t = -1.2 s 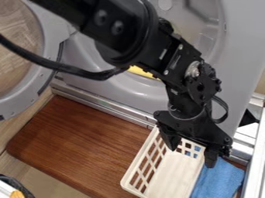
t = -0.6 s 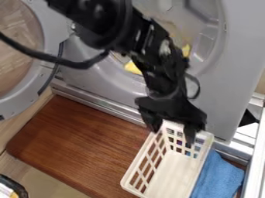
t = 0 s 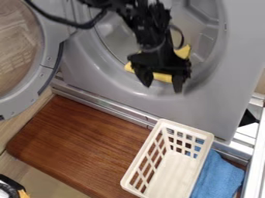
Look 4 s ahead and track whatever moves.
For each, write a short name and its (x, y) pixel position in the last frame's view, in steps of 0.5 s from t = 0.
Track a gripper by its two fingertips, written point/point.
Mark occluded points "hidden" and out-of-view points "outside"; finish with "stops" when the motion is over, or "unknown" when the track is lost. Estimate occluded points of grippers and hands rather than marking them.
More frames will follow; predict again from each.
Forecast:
yellow cloth: (161, 63) (161, 63) (160, 65) (147, 77) (133, 90) (119, 102) (111, 129) (111, 143) (111, 144)
black robot gripper: (147, 87)/(178, 93) (142, 73)/(170, 78) (143, 76)/(164, 80) (130, 88)/(147, 91) (117, 99)/(130, 103) (104, 111)/(114, 114) (95, 139)/(104, 142) (95, 158)/(105, 160) (93, 161)/(108, 162)

